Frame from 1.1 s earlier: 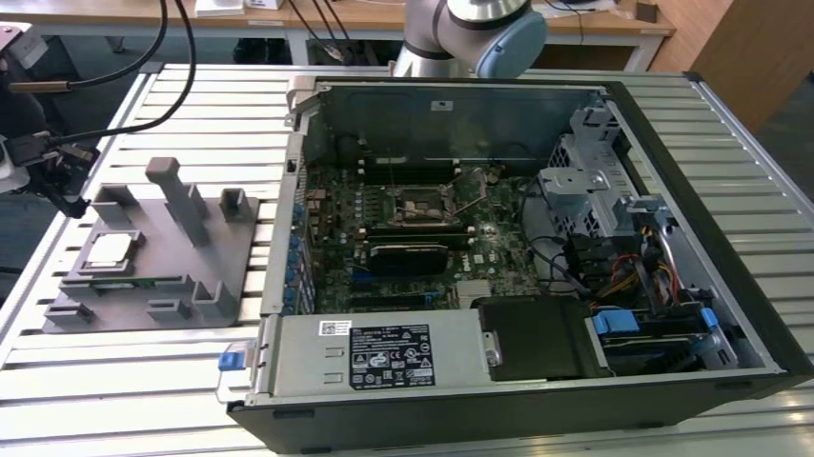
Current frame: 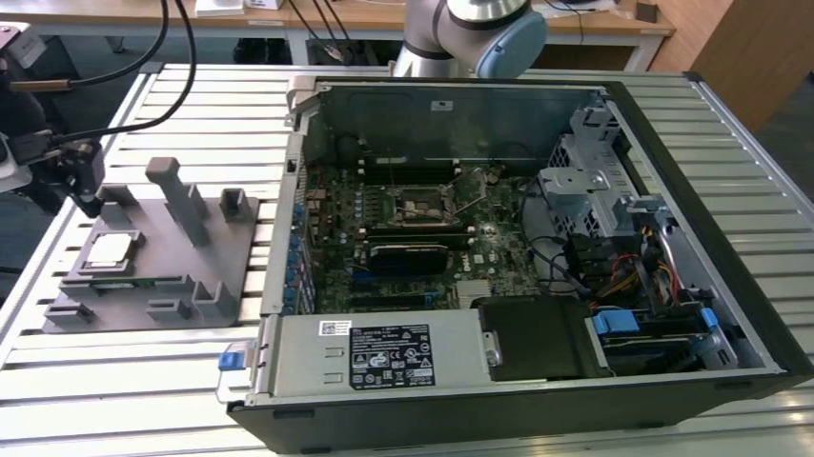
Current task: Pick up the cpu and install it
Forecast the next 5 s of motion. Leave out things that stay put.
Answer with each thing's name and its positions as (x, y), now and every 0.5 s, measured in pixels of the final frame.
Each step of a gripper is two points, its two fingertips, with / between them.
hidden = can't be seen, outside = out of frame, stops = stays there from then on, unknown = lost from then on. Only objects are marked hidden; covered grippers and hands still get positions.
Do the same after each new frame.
gripper: (99, 218)/(68, 218) (105, 218)/(58, 218) (111, 218)/(51, 218) (112, 221)/(53, 221) (113, 222)/(54, 222) (113, 222)/(55, 222) (114, 224)/(56, 224) (116, 227)/(58, 228) (120, 231)/(63, 233) (122, 233)/(65, 235) (130, 244)/(75, 245)

